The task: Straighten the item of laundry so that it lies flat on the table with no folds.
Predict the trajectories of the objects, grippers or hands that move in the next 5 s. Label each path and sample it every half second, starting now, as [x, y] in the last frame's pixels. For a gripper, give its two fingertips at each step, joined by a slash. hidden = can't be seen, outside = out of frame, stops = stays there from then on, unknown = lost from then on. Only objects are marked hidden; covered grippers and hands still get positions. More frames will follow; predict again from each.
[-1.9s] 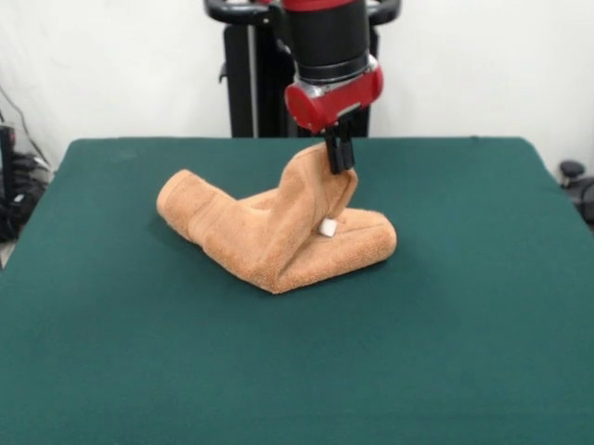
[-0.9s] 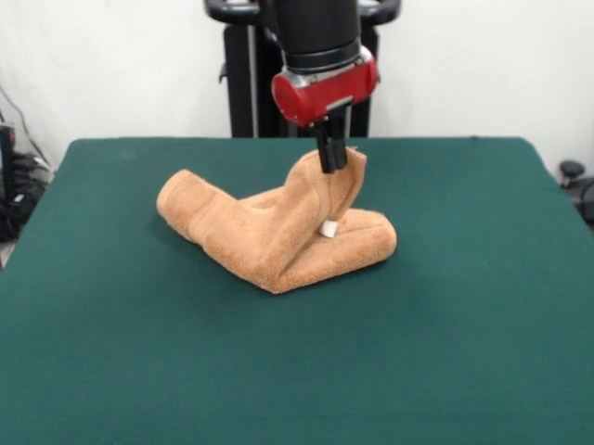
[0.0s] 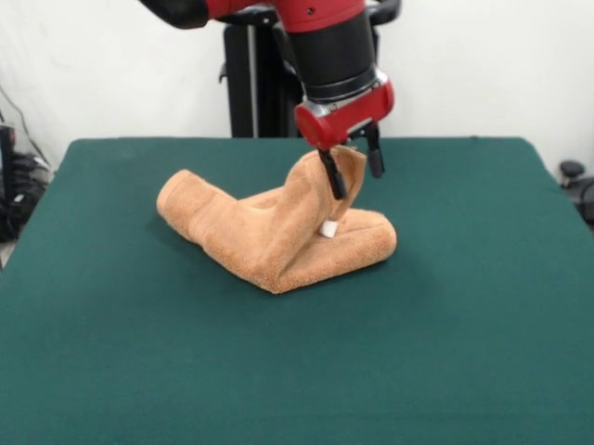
gripper: [378, 177]/[355, 191] [384, 178]/[356, 194] [385, 172]/[357, 189] [368, 155]/[339, 173] [375, 143]/[348, 162] [384, 137]/[359, 155] [374, 143]/[351, 160] [373, 149]/[351, 165] [371, 156]/[350, 171] [359, 168]/[352, 173] [355, 172]/[355, 172]

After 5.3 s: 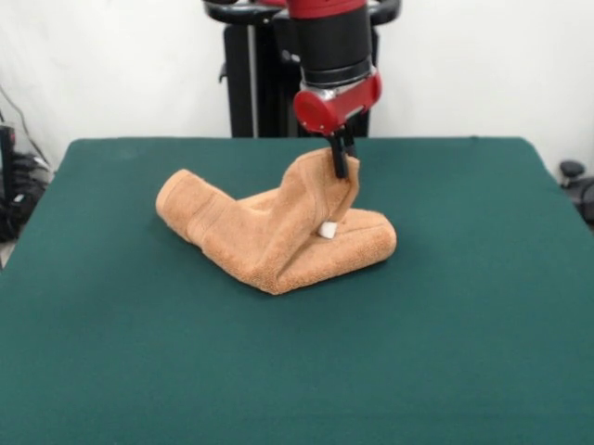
gripper: [354, 172]/[354, 172] [349, 169]/[349, 169] [342, 169]/[342, 169] [342, 175]/[342, 175] [342, 179]/[342, 179] [335, 180]/[335, 180] [317, 181]/[317, 181] [315, 189]/[315, 189] [315, 200]/[315, 200] [311, 203]/[311, 203] [308, 211]/[308, 211]

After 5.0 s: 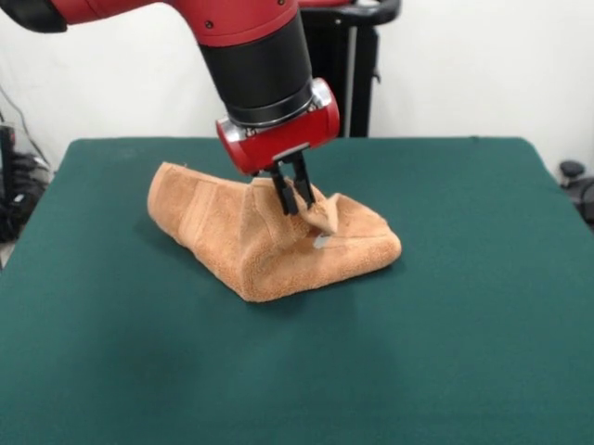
orange towel: [272, 235] [272, 235] [269, 237] [269, 238] [267, 240] [264, 244] stops
gripper: [307, 209]/[307, 209] [298, 218]/[298, 218] [284, 225]/[284, 225] [277, 229]/[277, 229] [265, 233]/[265, 233] [265, 242]/[265, 242] [267, 247]/[267, 247] [265, 248]/[265, 248] [259, 256]/[259, 256] [284, 267]/[284, 267] [282, 270]/[282, 270]

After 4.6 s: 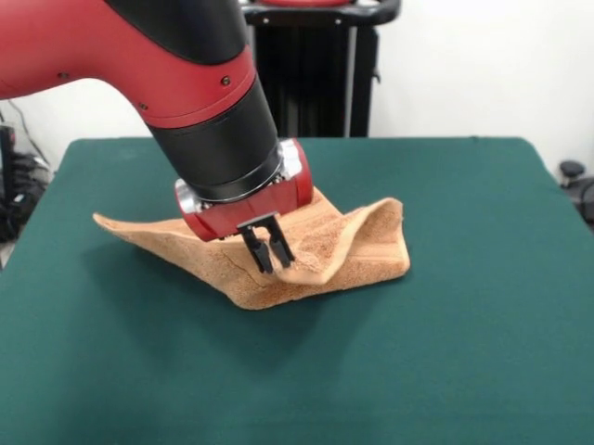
orange towel: [264, 245] [264, 245] [265, 247] [267, 250] [271, 258] [277, 269] [277, 272] [274, 282] [269, 304] stops
gripper: [285, 267]/[285, 267] [278, 273]/[278, 273] [260, 284]/[260, 284] [254, 295]/[254, 295] [247, 298]/[247, 298] [245, 309]/[245, 309] [249, 314]/[249, 314] [255, 313]/[240, 319] [267, 308]/[223, 328] [267, 307]/[222, 328] [270, 264]/[224, 285]

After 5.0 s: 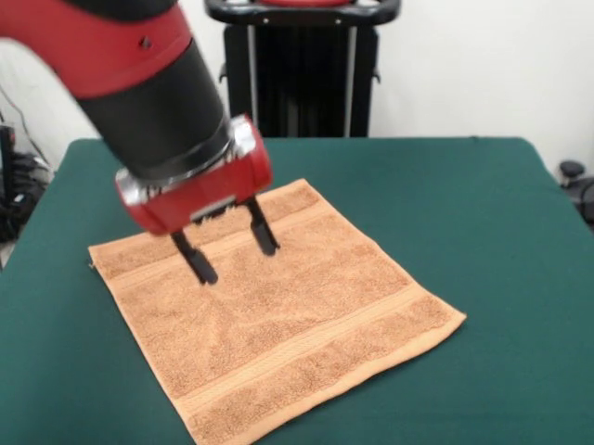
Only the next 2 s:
gripper: [271, 254]/[226, 276] [293, 203]/[248, 224] [340, 204]/[297, 225] [342, 201]/[301, 217] [341, 192]/[300, 203]

